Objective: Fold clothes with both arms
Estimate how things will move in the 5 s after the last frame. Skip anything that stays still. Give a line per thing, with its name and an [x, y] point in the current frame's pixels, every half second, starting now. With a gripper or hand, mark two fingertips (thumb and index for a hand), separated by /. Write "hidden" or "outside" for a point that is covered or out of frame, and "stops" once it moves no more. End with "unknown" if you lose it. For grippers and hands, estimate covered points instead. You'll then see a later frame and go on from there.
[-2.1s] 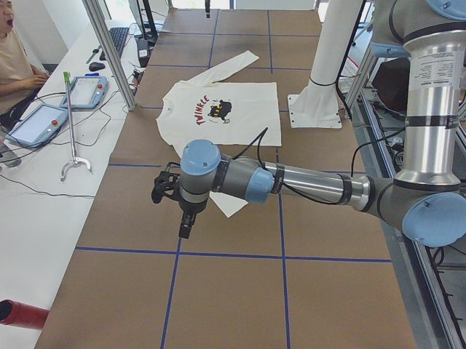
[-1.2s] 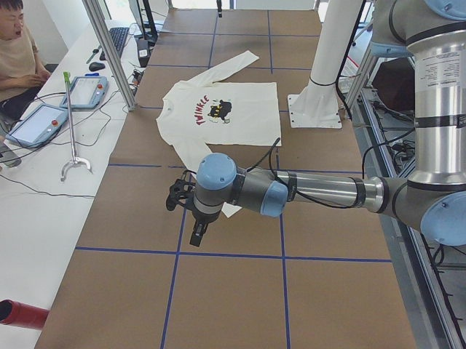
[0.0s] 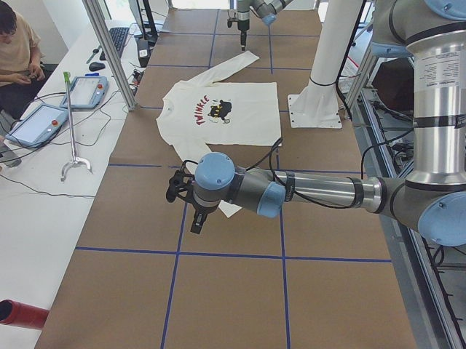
hand on the left: [26, 76]/[31, 81] [30, 76]/[35, 80] [33, 75]/[39, 79] [36, 74]/[41, 78] [37, 73]/[42, 77] [39, 72]/[42, 76] [40, 79]/[43, 83] [40, 83]/[44, 87] [40, 81]/[44, 85] [39, 77]/[43, 80] [38, 74]/[43, 77]
hand on the right: [31, 72]/[31, 77] [34, 73]/[34, 78] [36, 73]/[37, 78] [39, 73]/[40, 78] [40, 72]/[41, 78] [42, 71]/[43, 77] [42, 72]/[46, 78] [44, 73]/[49, 78] [44, 72]/[49, 77] [43, 72]/[47, 77] [42, 71]/[45, 77]
robot's left gripper: [197, 226]/[206, 201] [197, 226]/[206, 201] [198, 227]/[207, 202] [198, 226]/[207, 201] [199, 226]/[208, 201] [199, 226]/[208, 201] [198, 223]/[207, 198] [196, 218]/[206, 194] [194, 219]/[205, 194] [202, 216]/[210, 193] [220, 223]/[222, 202]
robot's right gripper: [244, 52]/[245, 47] [246, 52]/[247, 48] [244, 55]/[245, 51] [245, 55]/[246, 51] [247, 54]/[248, 51] [249, 54]/[249, 54] [239, 55]/[239, 55] [217, 72]/[217, 71] [217, 122]/[217, 122] [216, 129]/[221, 126] [216, 98]/[223, 96]

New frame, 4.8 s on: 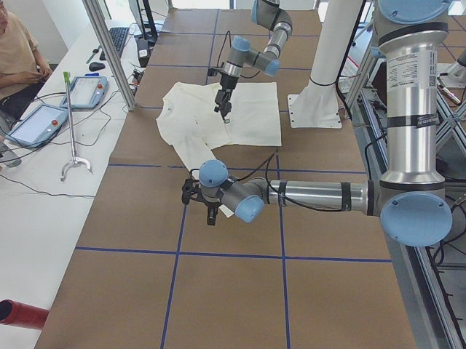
cream long-sleeve printed shirt: [215, 125] [215, 125] [215, 125] [215, 125] [215, 125] [215, 124] [217, 120] [219, 114] stops
hand on the left: [39, 74]/[43, 77] [38, 75]/[42, 78] [37, 76]/[41, 79] [37, 76]/[41, 79] [37, 76]/[41, 80] [36, 75]/[40, 80] [35, 75]/[39, 79] [34, 81]/[37, 85] [38, 77]/[41, 81] [42, 73]/[46, 77] [42, 75]/[47, 79]
robot's left gripper: [212, 219]/[216, 198] [227, 223]/[229, 204] [228, 222]/[229, 205] [227, 221]/[228, 207] [227, 213]/[227, 212] [227, 191]/[227, 191] [217, 126]/[217, 126] [218, 77]/[218, 76] [227, 72]/[226, 70] [217, 94]/[215, 80] [213, 108]/[211, 94]
robot's right gripper: [216, 113]/[222, 111] [217, 81]/[224, 80] [218, 77]/[225, 76] [219, 77]/[226, 75] [220, 75]/[227, 74] [218, 66]/[225, 66] [218, 50]/[224, 49] [217, 38]/[221, 37] [216, 38]/[221, 36] [223, 52]/[228, 50] [256, 82]/[262, 78]

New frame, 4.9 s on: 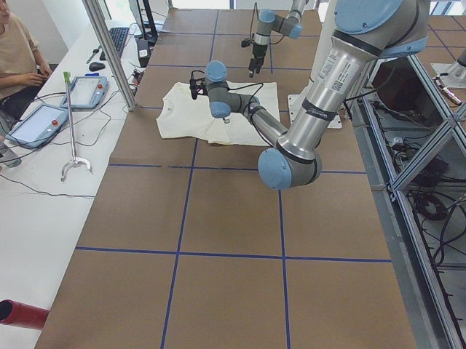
robot's left gripper: [213, 107]/[211, 93] [213, 113]/[211, 98] [214, 114]/[212, 99] [216, 116]/[213, 101] [250, 129]/[245, 117] [279, 147]/[271, 136] [287, 149]/[279, 140] [283, 149]/[276, 141] [278, 145]/[278, 144] [278, 136]/[278, 136] [282, 123]/[282, 123]
robot's right gripper: [252, 79]/[258, 76] [274, 89]/[279, 84] [273, 88]/[278, 84] [274, 86]/[274, 86] [275, 83]/[275, 83] [276, 82]/[276, 82] [276, 82]/[276, 82] [275, 82]/[276, 82] [276, 82]/[276, 82] [276, 81]/[276, 81] [282, 72]/[282, 71]

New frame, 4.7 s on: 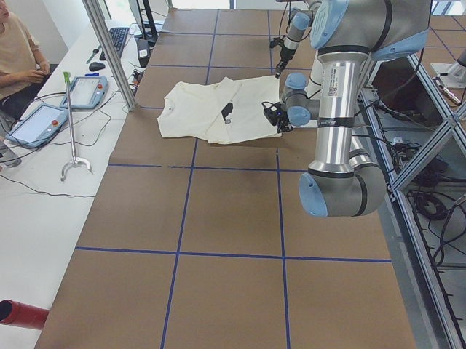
cream long-sleeve printed shirt: [220, 110] [222, 108] [225, 106] [220, 108] [215, 108] [212, 108] [208, 108] [206, 109] stops
robot's left gripper: [279, 133]/[279, 132] [284, 116]/[284, 116] [275, 106]/[275, 105] [240, 111]/[240, 110] [212, 114]/[212, 114] [197, 124]/[197, 124] [191, 125]/[191, 125] [186, 130]/[186, 129] [184, 132]/[184, 131] [184, 137]/[183, 133] [180, 130]/[180, 125]
robot's right gripper: [277, 79]/[277, 79] [284, 66]/[284, 65] [275, 56]/[275, 56] [251, 62]/[251, 62] [225, 67]/[226, 67] [213, 68]/[213, 68] [198, 73]/[198, 73] [189, 77]/[190, 76] [190, 78]/[190, 78] [190, 79]/[191, 78] [196, 74]/[199, 72]

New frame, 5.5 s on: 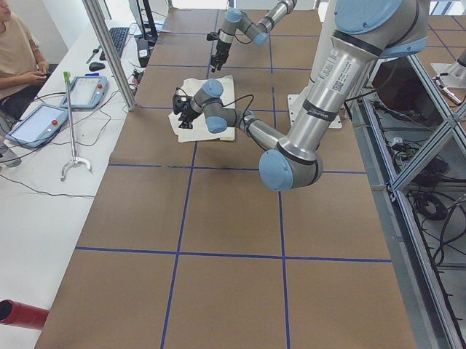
cream long-sleeve printed shirt: [205, 110] [205, 110] [205, 110] [205, 110] [213, 107] [233, 101] [253, 95] stops
robot's left gripper: [180, 127]/[180, 121] [181, 127]/[180, 119] [181, 125]/[180, 117] [181, 123]/[180, 115] [181, 123]/[181, 115] [183, 120]/[182, 113] [192, 118]/[191, 110] [218, 113]/[215, 105] [246, 118]/[241, 110] [251, 124]/[246, 117] [249, 126]/[245, 119]
robot's right gripper: [213, 73]/[218, 72] [222, 76]/[228, 73] [225, 78]/[231, 75] [229, 80]/[233, 78] [232, 78]/[233, 77] [255, 68]/[255, 68] [292, 65]/[292, 65] [277, 65]/[282, 63] [257, 59]/[264, 59] stops

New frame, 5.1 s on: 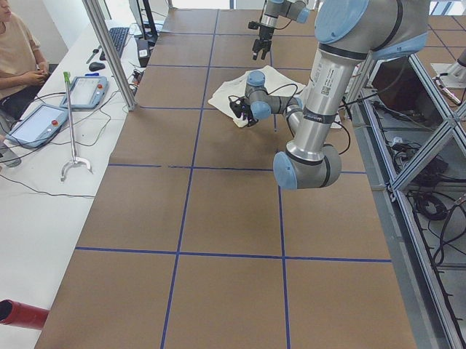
cream long-sleeve printed shirt: [254, 95] [251, 95] [243, 99] [226, 106] [217, 110] stops
robot's left gripper: [249, 126]/[245, 120] [244, 123]/[244, 122] [216, 119]/[215, 119] [180, 117]/[180, 116] [181, 113]/[178, 102] [187, 113]/[185, 101] [190, 114]/[187, 102] [190, 114]/[188, 102] [190, 114]/[188, 102] [190, 114]/[188, 102] [197, 114]/[194, 102]
robot's right gripper: [255, 61]/[262, 61] [255, 62]/[262, 61] [255, 62]/[262, 62] [255, 64]/[262, 64] [257, 78]/[264, 77] [257, 94]/[263, 92] [252, 96]/[257, 93] [254, 96]/[258, 93] [255, 97]/[259, 94] [258, 96]/[258, 96] [259, 95]/[259, 95]

